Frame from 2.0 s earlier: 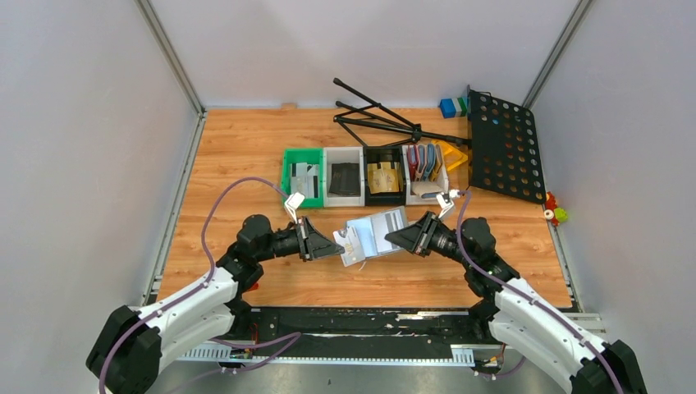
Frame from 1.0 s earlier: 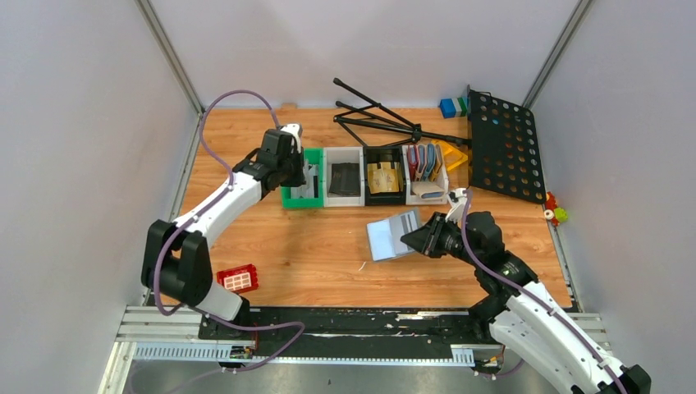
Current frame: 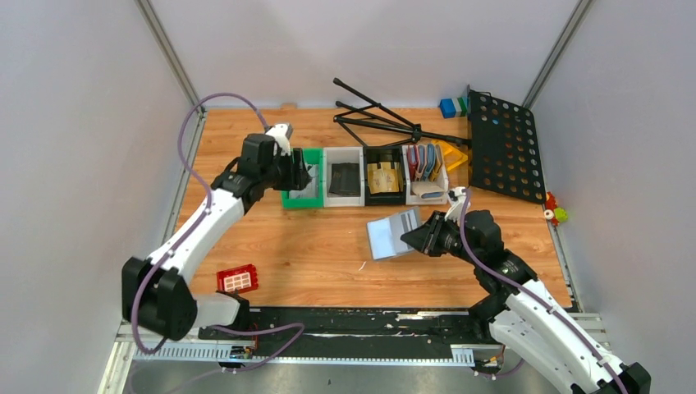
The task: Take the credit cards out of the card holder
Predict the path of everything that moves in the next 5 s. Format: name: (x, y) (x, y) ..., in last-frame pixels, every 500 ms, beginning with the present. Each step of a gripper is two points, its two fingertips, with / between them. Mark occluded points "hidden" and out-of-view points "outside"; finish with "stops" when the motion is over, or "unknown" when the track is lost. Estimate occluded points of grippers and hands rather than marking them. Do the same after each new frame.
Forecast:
grey card holder with blue sleeves: (395, 234) (382, 226) (376, 227) (375, 229) (374, 232) (374, 234) (374, 235) (374, 236) (379, 239) (379, 242) (378, 253)
silver credit card: (403, 232) (391, 225) (383, 226) (383, 228) (384, 232) (384, 234) (384, 235) (383, 236) (390, 239) (388, 241) (386, 252)
robot's left gripper: (294, 178)/(311, 179) (329, 230)/(341, 230) (353, 228)/(356, 230) (365, 236)/(365, 236) (365, 237)/(365, 237) (364, 237)/(364, 237) (364, 239)/(364, 239) (368, 240)/(368, 240) (374, 243)/(375, 243) (373, 248)/(373, 248) (373, 258)/(373, 258)
robot's right gripper: (402, 236)/(404, 237) (389, 230)/(390, 230) (385, 228)/(386, 228) (383, 232)/(385, 233) (391, 240)/(396, 240) (397, 243)/(400, 243) (398, 243)/(400, 243) (393, 247)/(394, 247) (388, 250)/(394, 249) (391, 249)/(394, 249) (387, 261)/(391, 261)

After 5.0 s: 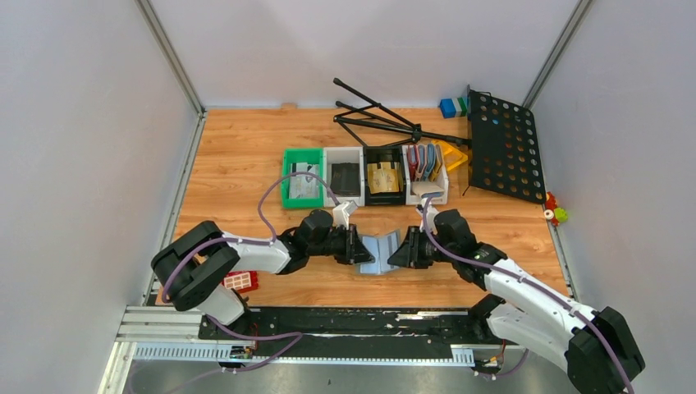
robot's right gripper: (388, 261)/(391, 261) (386, 263)/(390, 263) (385, 262)/(387, 262) (384, 262)/(385, 262) (383, 261)/(384, 261) (386, 262)/(391, 263) (379, 262)/(391, 263) (373, 263)/(393, 264) stops

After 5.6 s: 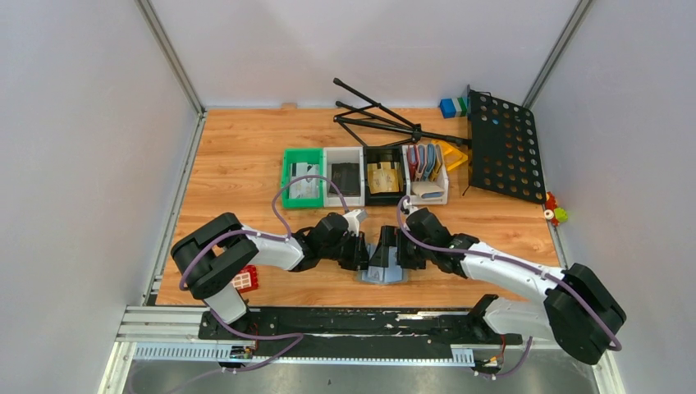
robot's left gripper: (375, 268)/(375, 268) (375, 268)/(375, 268) (374, 268)/(375, 268) (374, 268)/(374, 268) (373, 269)/(374, 269) (372, 271)/(375, 271) (360, 266)/(371, 265) (365, 266)/(371, 264) (367, 267)/(368, 267) (370, 265)/(370, 265) (373, 258)/(373, 258)
robot's right gripper: (370, 262)/(396, 264) (371, 264)/(394, 265) (377, 263)/(397, 264) (393, 263)/(404, 263) (397, 266)/(405, 267) (394, 270)/(397, 270) (393, 267)/(396, 268) (393, 268)/(396, 268) (399, 267)/(412, 268) (390, 263)/(398, 262) (384, 262)/(391, 263)

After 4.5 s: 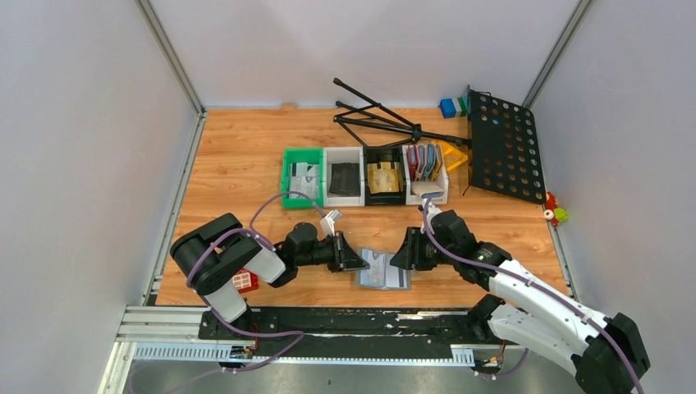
grey card holder with blue sleeves: (383, 270) (387, 262) (388, 256) (386, 250) (385, 251) (353, 245) (335, 252) (324, 254) (318, 254) (321, 254) (334, 251)
silver credit card: (375, 269) (379, 261) (379, 254) (376, 249) (376, 250) (382, 238) (354, 212) (316, 185) (305, 182) stops
silver card with black stripe: (396, 270) (400, 263) (401, 256) (400, 250) (399, 251) (366, 244) (345, 251) (332, 252) (327, 252) (329, 253) (344, 250)
robot's left gripper: (369, 265)/(369, 265) (373, 259)/(373, 259) (372, 252)/(372, 252) (368, 247)/(368, 247) (366, 248)/(366, 248) (340, 242)/(340, 242) (322, 250)/(322, 250) (306, 254)/(306, 254) (300, 254)/(300, 254) (302, 254)/(302, 254) (321, 251)/(321, 251)
robot's right gripper: (391, 262)/(400, 262) (384, 263)/(391, 263) (383, 253)/(387, 254) (384, 249)/(385, 249) (384, 250)/(384, 250) (394, 239)/(395, 239) (361, 206)/(362, 206) (314, 181)/(314, 181) (301, 174)/(306, 174) (315, 175)/(340, 172) (360, 224)/(383, 214)

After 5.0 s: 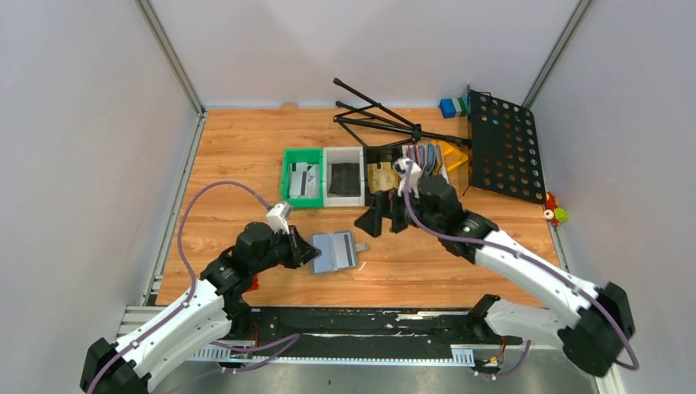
grey card holder with blue sleeves: (333, 251) (352, 239) (362, 230) (365, 230) (365, 231) (361, 237) (357, 235) (354, 236) (351, 235) (351, 238) (352, 241)
silver card with black stripe: (343, 250) (366, 237) (378, 228) (381, 228) (380, 230) (372, 235) (368, 233) (365, 233) (363, 233) (361, 237) (361, 241)
robot's left gripper: (320, 251)/(320, 251) (338, 240)/(338, 240) (342, 230)/(342, 230) (344, 231)/(344, 231) (324, 222)/(333, 224) (348, 247)/(352, 249) (359, 248)/(361, 249) (356, 246)/(356, 246) (358, 243)/(358, 243) (358, 245)/(358, 245) (357, 249)/(357, 249)
robot's right gripper: (356, 220)/(379, 211) (383, 247)/(402, 233) (384, 250)/(398, 242) (387, 241)/(388, 240) (386, 241)/(387, 241) (379, 245)/(380, 245) (375, 246)/(375, 246) (372, 246)/(372, 246) (368, 246)/(368, 246) (372, 251)/(372, 249) (375, 251)/(377, 249)

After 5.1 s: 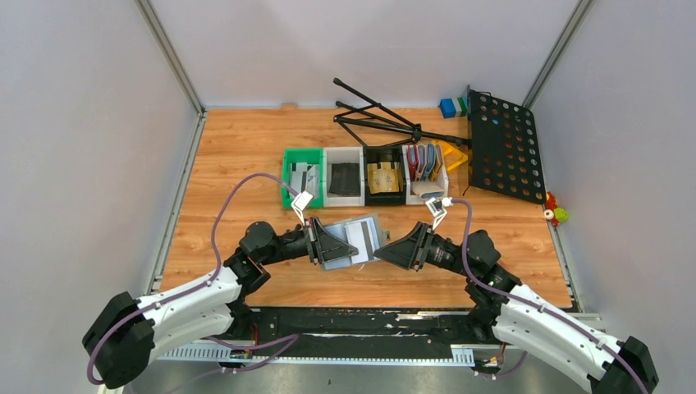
grey card holder with blue sleeves: (352, 242) (360, 244) (373, 240) (371, 238) (369, 236) (383, 234) (398, 237) (400, 239) (393, 240) (389, 239) (380, 234)
silver card with black stripe: (361, 242) (366, 244) (377, 242) (376, 240) (371, 237) (356, 227) (324, 197) (305, 181) stops
robot's left gripper: (358, 249)/(358, 249) (363, 252)/(363, 252) (356, 247)/(356, 247) (365, 251)/(367, 251) (369, 244)/(369, 244) (352, 238)/(352, 238) (321, 203)/(321, 203) (300, 184)/(300, 184) (306, 181)/(306, 181) (292, 178)/(304, 178) (303, 215)/(323, 216)
robot's right gripper: (374, 252)/(375, 250) (374, 254)/(374, 254) (385, 253)/(385, 253) (382, 251)/(383, 251) (381, 250)/(381, 250) (392, 248)/(392, 248) (406, 249)/(407, 249) (410, 253)/(412, 253) (403, 253)/(405, 253) (400, 252)/(401, 252) (391, 247)/(392, 246)

